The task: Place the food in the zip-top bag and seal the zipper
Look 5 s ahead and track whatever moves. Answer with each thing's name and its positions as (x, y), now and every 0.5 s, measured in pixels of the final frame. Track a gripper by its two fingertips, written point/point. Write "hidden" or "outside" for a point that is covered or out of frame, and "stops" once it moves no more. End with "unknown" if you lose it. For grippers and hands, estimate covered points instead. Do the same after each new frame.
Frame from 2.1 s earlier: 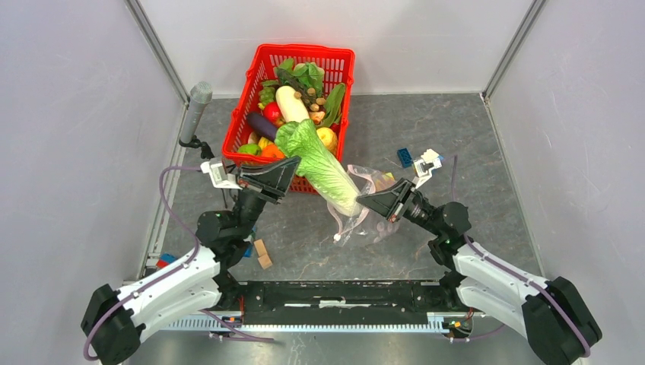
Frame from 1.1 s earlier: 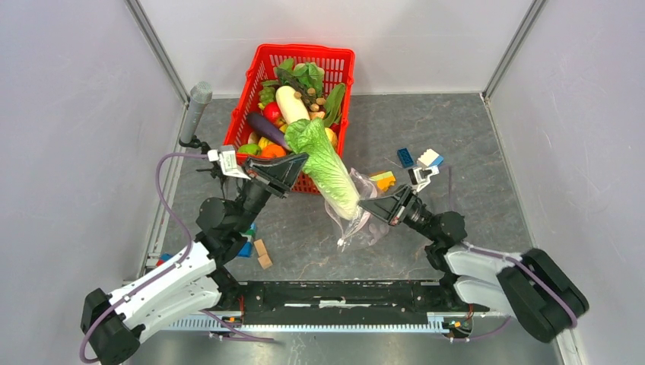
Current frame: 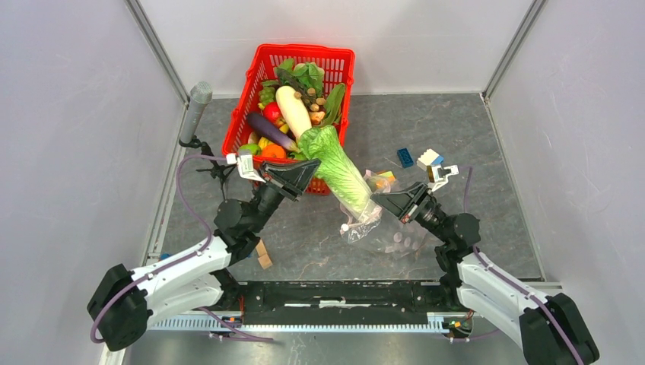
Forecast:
green napa cabbage: (337, 170) (333, 169) (342, 175) (353, 185) (363, 198) (363, 204) (366, 210) (376, 221) (375, 219) (367, 188) (386, 209)
clear zip-top bag: (382, 212) (377, 206) (374, 202) (377, 203) (384, 207) (385, 205) (388, 207) (391, 217) (388, 214) (384, 189) (390, 202)
robot's left gripper: (318, 158)/(318, 158) (309, 156)/(309, 156) (311, 161)/(311, 161) (338, 174)/(338, 174) (339, 181)/(342, 184) (320, 181)/(334, 202) (333, 182)/(348, 210) (342, 203)/(349, 217) (351, 215)/(351, 215) (339, 194)/(339, 194) (364, 208)/(364, 208)
robot's right gripper: (372, 194)/(372, 194) (373, 194)/(373, 194) (371, 190)/(371, 190) (367, 184)/(367, 184) (371, 180)/(371, 180) (370, 183)/(370, 183) (368, 194)/(368, 194) (368, 201)/(368, 201) (369, 197)/(369, 197) (370, 187)/(370, 187) (369, 191)/(369, 191)

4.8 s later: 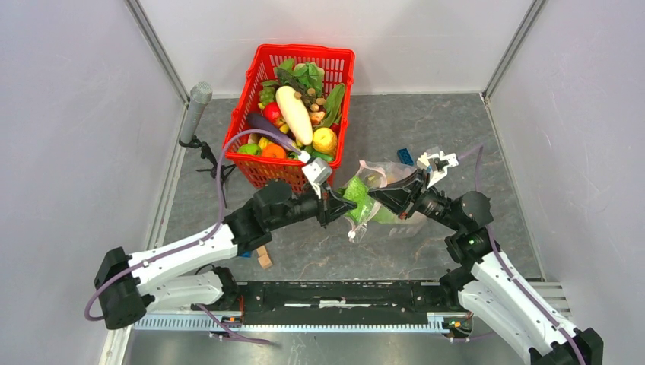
green napa cabbage: (380, 204) (394, 218) (396, 223) (387, 222) (380, 224) (377, 226) (376, 227) (375, 228) (375, 227) (375, 225) (376, 222)
clear zip-top bag: (388, 200) (394, 205) (395, 207) (389, 208) (383, 210) (381, 212) (380, 213) (379, 213) (379, 212) (380, 210) (383, 206)
robot's left gripper: (356, 204)/(356, 204) (372, 214)/(372, 214) (371, 229)/(372, 232) (358, 218)/(365, 244) (337, 193)/(355, 210) (347, 198)/(360, 213) (339, 201)/(345, 207) (338, 209)/(346, 217) (334, 212)/(342, 221) (339, 218)/(342, 222) (345, 219)/(345, 219)
robot's right gripper: (369, 190)/(369, 190) (370, 191)/(370, 191) (377, 189)/(377, 189) (379, 193)/(379, 193) stops

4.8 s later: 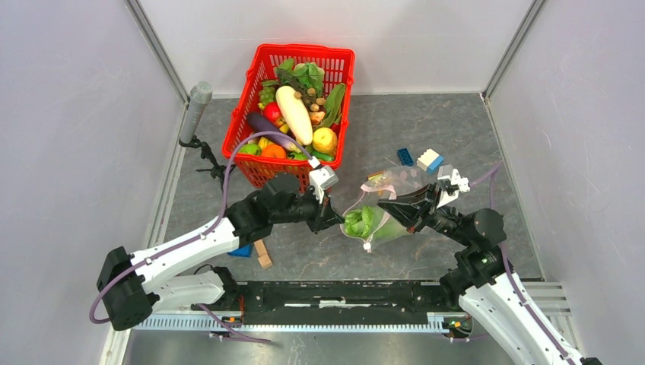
green napa cabbage: (376, 224) (376, 218) (377, 212) (377, 206) (376, 207) (374, 208) (374, 208) (375, 208) (375, 208) (380, 205) (383, 208)
clear zip-top bag: (383, 208) (382, 203) (381, 199) (380, 195) (379, 195) (378, 195) (377, 195) (378, 196) (379, 196) (385, 192) (387, 194)
white radish with green leaves: (293, 110) (293, 110) (293, 110) (293, 110) (293, 110) (294, 105) (284, 90) (296, 102) (316, 168) (318, 210) (329, 212)
robot's left gripper: (344, 220)/(344, 220) (342, 203)/(342, 203) (340, 190)/(340, 190) (337, 175)/(352, 188) (300, 115)/(328, 123) (288, 122)/(313, 121) (286, 125)/(305, 124) (279, 120)/(298, 122) (296, 190)/(303, 205) (290, 226)/(294, 242) (301, 223)/(309, 239)
robot's right gripper: (378, 200)/(378, 200) (382, 197)/(382, 197) (394, 179)/(394, 179) (399, 178)/(399, 178) (392, 177)/(392, 177) (392, 178)/(392, 178) (392, 179)/(392, 179) (392, 180)/(392, 180) (391, 180)/(391, 180) (387, 177)/(387, 177) (385, 179)/(385, 179)

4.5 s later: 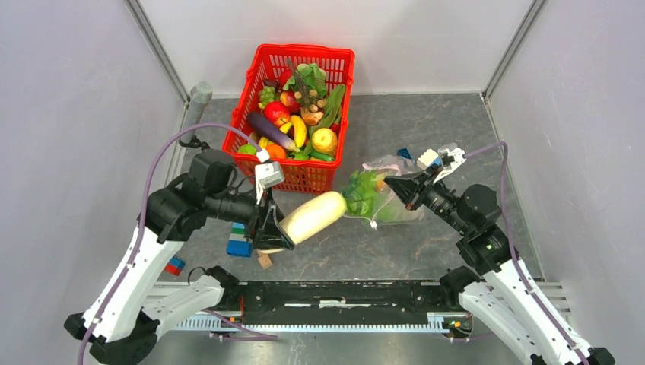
green napa cabbage: (381, 205) (384, 209) (386, 213) (389, 217) stops
clear zip-top bag: (386, 192) (387, 194) (389, 197) (390, 200) (386, 203) stops
white radish with green leaves: (319, 214) (330, 211) (342, 209) (353, 207) (363, 198) (371, 196) (372, 197) (379, 194) (389, 192) (394, 193) (394, 194)
robot's left gripper: (291, 229)/(295, 245) (303, 218)/(311, 234) (318, 212)/(326, 227) (323, 216)/(331, 233) (337, 201)/(346, 217) (345, 198)/(357, 219) (332, 201)/(344, 224) (350, 206)/(353, 211) (339, 184)/(357, 207) (291, 123)/(320, 129) (285, 82)/(313, 79)
robot's right gripper: (387, 177)/(387, 177) (385, 180)/(385, 180) (384, 188)/(384, 188) (377, 193)/(377, 193) (374, 201)/(374, 201) (376, 197)/(376, 197) (377, 194)/(377, 194) (377, 195)/(377, 195) (383, 186)/(383, 186) stops

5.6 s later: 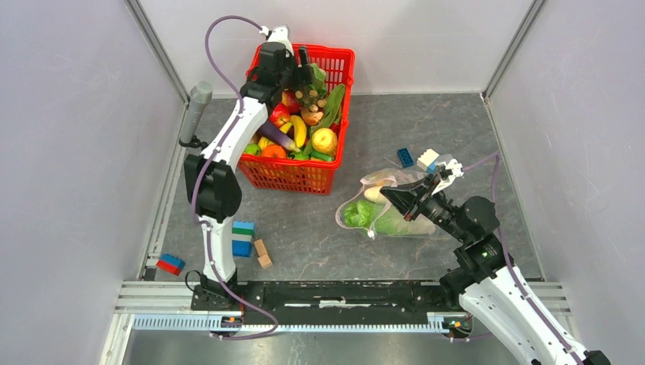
green napa cabbage: (385, 218) (386, 218) (386, 218) (385, 216) (384, 216) (381, 216) (382, 217) (384, 212) (379, 209) (375, 217) (372, 215)
brown longan bunch on twigs: (307, 94) (301, 95) (312, 119) (336, 170) (352, 192) (359, 192) (358, 188) (362, 188) (363, 183) (369, 178) (374, 171)
robot's left gripper: (289, 74)/(311, 71) (294, 78)/(297, 78) (294, 84)/(297, 84) (331, 144)/(332, 146) (348, 161)/(350, 163) (357, 161)/(359, 163) (357, 159)/(359, 161) (365, 167)/(367, 169) (361, 157)/(363, 159) (366, 157)/(368, 158) (377, 146)/(379, 148)
robot's right gripper: (382, 188)/(382, 188) (382, 188)/(382, 188) (382, 188)/(382, 188) (383, 184)/(383, 184) (382, 181)/(382, 181) (379, 186)/(379, 186) (379, 185)/(379, 185) (378, 170)/(378, 170) (381, 177)/(381, 177) stops

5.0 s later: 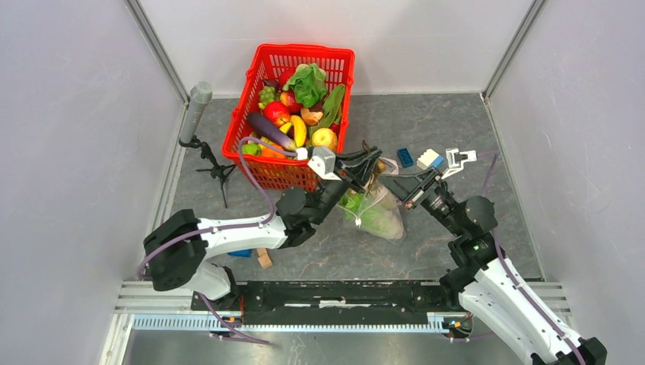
brown longan bunch on twigs: (374, 170) (383, 161) (377, 175) (373, 181) (372, 180) (373, 173) (371, 174) (367, 180) stops
robot's left gripper: (378, 147)/(381, 149) (388, 140)/(390, 141) (382, 155)/(384, 157) (371, 163)/(373, 164) (376, 166)/(378, 168) (361, 163)/(381, 178) (347, 156)/(370, 176) (346, 128)/(362, 160) (354, 147)/(358, 175) (353, 157)/(356, 180) (355, 165)/(356, 169)

